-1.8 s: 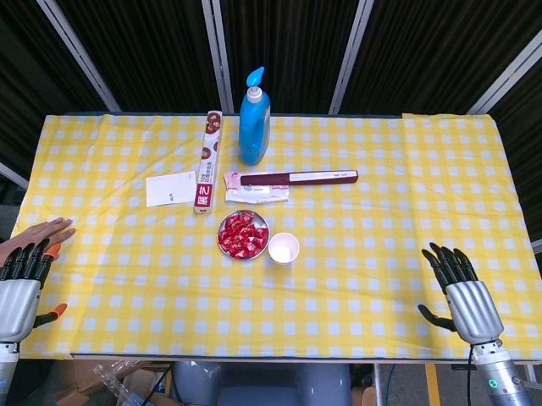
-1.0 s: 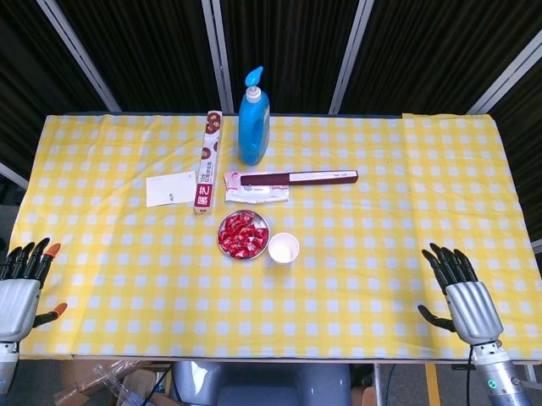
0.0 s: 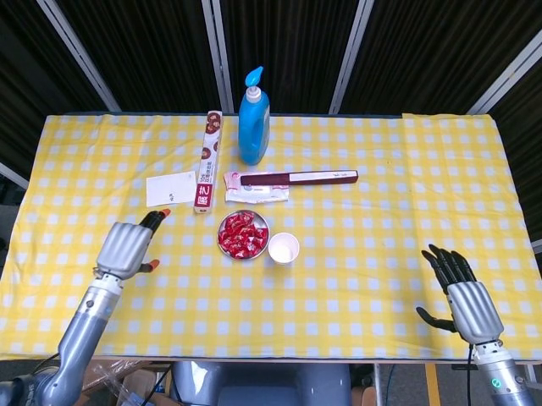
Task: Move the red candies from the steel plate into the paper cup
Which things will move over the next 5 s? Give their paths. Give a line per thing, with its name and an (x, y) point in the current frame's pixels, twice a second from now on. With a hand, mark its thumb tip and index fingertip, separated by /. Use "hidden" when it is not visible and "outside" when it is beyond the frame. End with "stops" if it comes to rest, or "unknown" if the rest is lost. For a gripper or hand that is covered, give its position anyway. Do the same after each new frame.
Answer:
red wrapped candy: (229, 237) hidden hidden hidden hidden hidden (211, 244) stops
red wrapped candy: (241, 239) (241, 239) hidden hidden hidden hidden hidden hidden hidden hidden (224, 279)
red wrapped candy: (246, 230) (246, 230) hidden hidden hidden (257, 226) (273, 228) hidden hidden hidden hidden
left robot hand: (158, 262)/(169, 211) (225, 257)/(245, 219) (232, 254)/(248, 226) (236, 250)/(250, 231) (236, 243)/(248, 227) (248, 231)/(261, 210) (269, 237)/(282, 218) (278, 247)/(290, 234) (281, 249)/(292, 237) stops

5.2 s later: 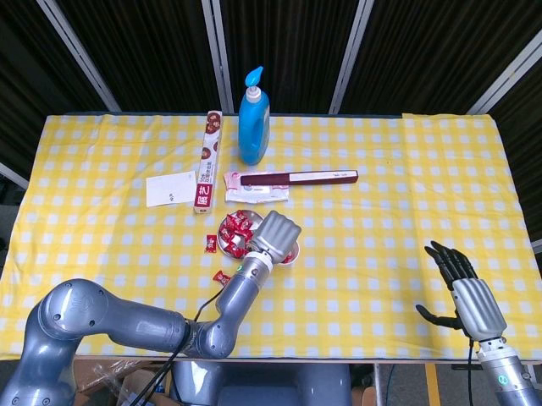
red wrapped candy: (224, 279) (224, 279) (224, 279) (224, 279) (224, 279) (224, 280) (264, 260) (281, 256) (275, 253) (280, 252) (280, 252)
left robot hand: (277, 251)/(291, 237) (264, 258)/(290, 225) (224, 275)/(240, 252) (207, 288)/(224, 264) (212, 289)/(229, 271) (215, 289)/(228, 276) (253, 270)/(269, 250) (272, 264)/(289, 240) (268, 266)/(288, 228) (235, 263)/(256, 225) (235, 261)/(253, 232)

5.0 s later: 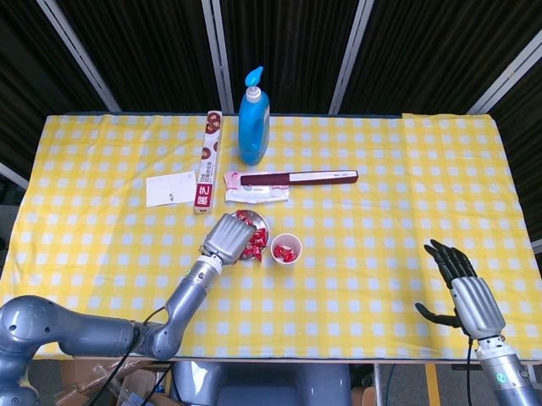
red wrapped candy: (257, 253) (257, 253) (257, 254) (255, 255) (260, 243) (283, 250) stops
left robot hand: (235, 261)/(253, 232) (247, 262)/(263, 241) (251, 263)/(266, 244) (249, 262)/(261, 247) (253, 251)/(268, 228) (275, 258)/(294, 232) (273, 254)/(292, 223) (240, 252)/(259, 219) (231, 254)/(249, 224) (236, 254)/(253, 227) (243, 253)/(258, 233)

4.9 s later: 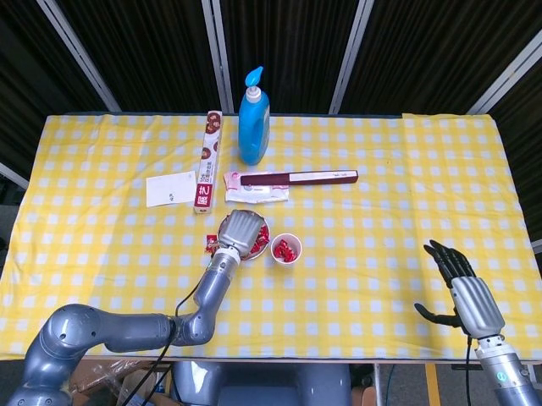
red wrapped candy: (262, 234) hidden (251, 235) (259, 230) (279, 240) (291, 247) stops
left robot hand: (243, 253)/(258, 232) (245, 251)/(257, 239) (242, 241)/(255, 224) (250, 236)/(264, 215) (268, 246)/(284, 225) (276, 255)/(294, 230) (268, 247)/(285, 214) (236, 246)/(254, 213) (231, 252)/(248, 222) (235, 252)/(252, 225) (236, 249)/(250, 230)

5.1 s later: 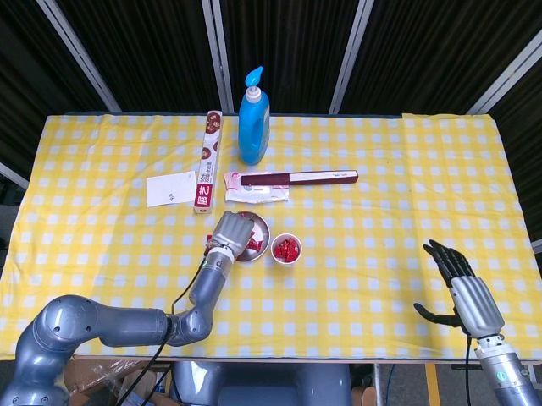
red wrapped candy: (247, 236) hidden hidden hidden (282, 236) (292, 243) (291, 244) stops
left robot hand: (236, 249)/(250, 231) (235, 246)/(247, 232) (230, 235)/(242, 221) (247, 232)/(260, 218) (274, 241)/(287, 227) (283, 250)/(297, 232) (281, 253)/(298, 230) (279, 255)/(298, 228) (275, 253)/(296, 222) (251, 251)/(270, 219) (230, 258)/(247, 229)

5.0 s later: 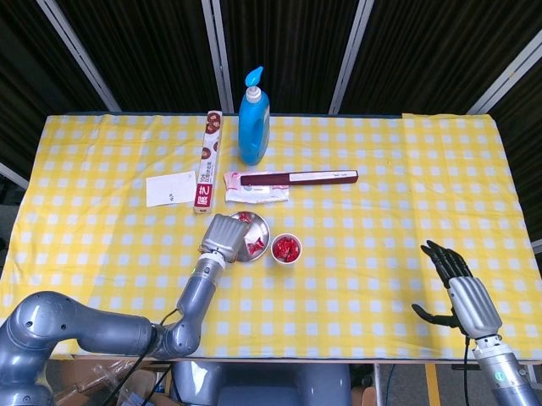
red wrapped candy: (256, 246) (256, 246) hidden (252, 244) (279, 243) (289, 254) stops
left robot hand: (230, 259)/(246, 230) (240, 256)/(256, 232) (250, 255)/(261, 242) (246, 250)/(258, 233) (272, 253)/(287, 225) (280, 266)/(299, 231) (267, 246)/(280, 211) (201, 244)/(207, 211) (196, 251)/(202, 222) (207, 256)/(215, 232) (207, 256)/(213, 235)

